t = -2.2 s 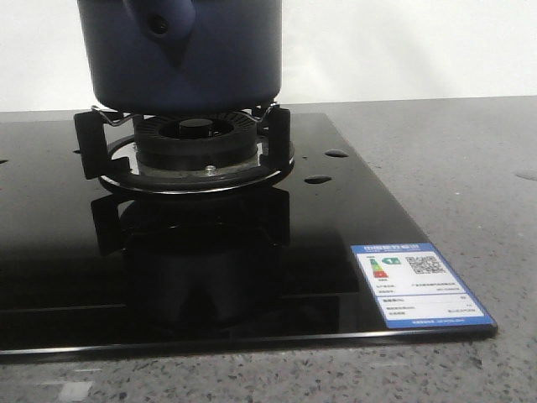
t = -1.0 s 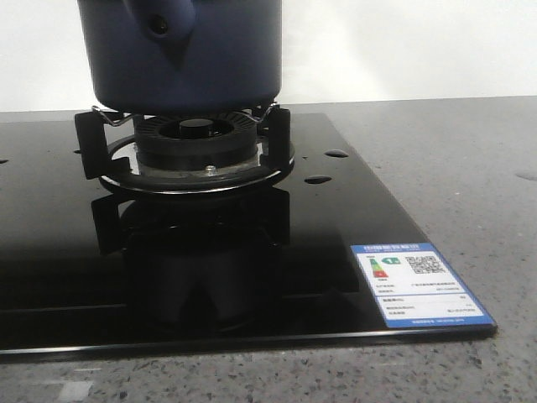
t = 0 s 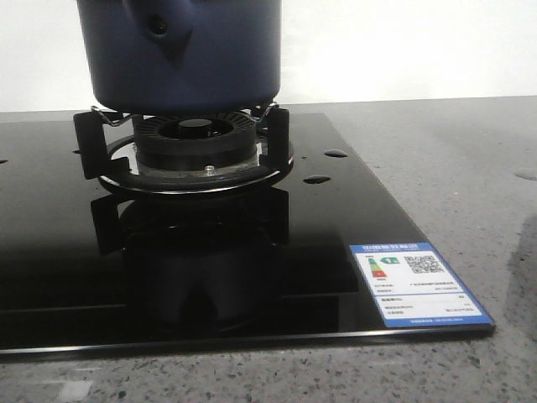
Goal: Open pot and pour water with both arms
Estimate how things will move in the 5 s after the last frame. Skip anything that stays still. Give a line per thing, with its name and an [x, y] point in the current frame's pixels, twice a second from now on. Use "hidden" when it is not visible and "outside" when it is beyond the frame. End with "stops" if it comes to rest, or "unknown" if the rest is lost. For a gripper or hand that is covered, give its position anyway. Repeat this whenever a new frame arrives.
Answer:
light blue cup: hidden [532, 122] [530, 110] [529, 102] stops

